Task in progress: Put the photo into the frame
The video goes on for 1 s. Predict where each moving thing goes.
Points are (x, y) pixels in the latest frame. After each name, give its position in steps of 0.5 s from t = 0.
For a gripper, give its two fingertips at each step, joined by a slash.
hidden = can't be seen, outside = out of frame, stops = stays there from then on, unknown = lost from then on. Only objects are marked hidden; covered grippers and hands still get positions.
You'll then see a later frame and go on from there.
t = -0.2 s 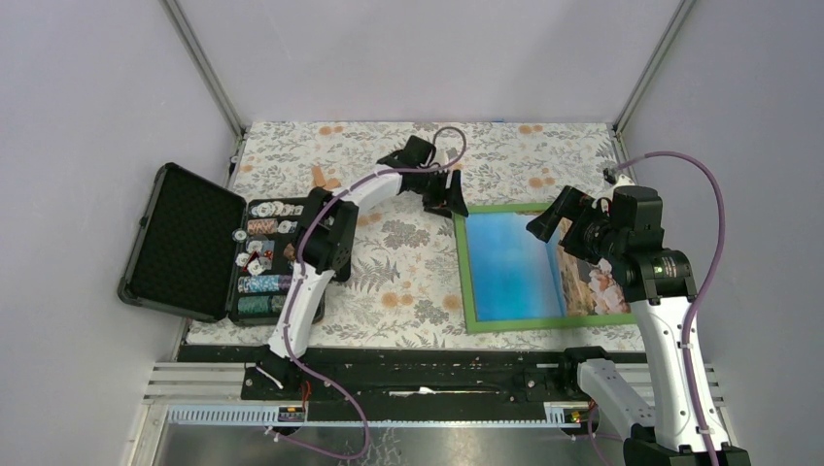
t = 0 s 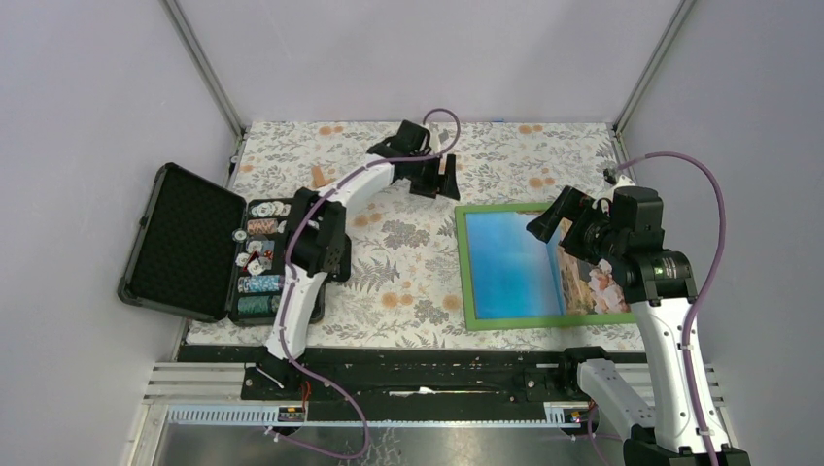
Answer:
robot's left gripper: (436, 196)/(458, 197) (384, 120)/(417, 130) (293, 121)/(332, 146)
robot's right gripper: (529, 225)/(561, 240) (542, 210)/(576, 220) (566, 204)/(603, 206)

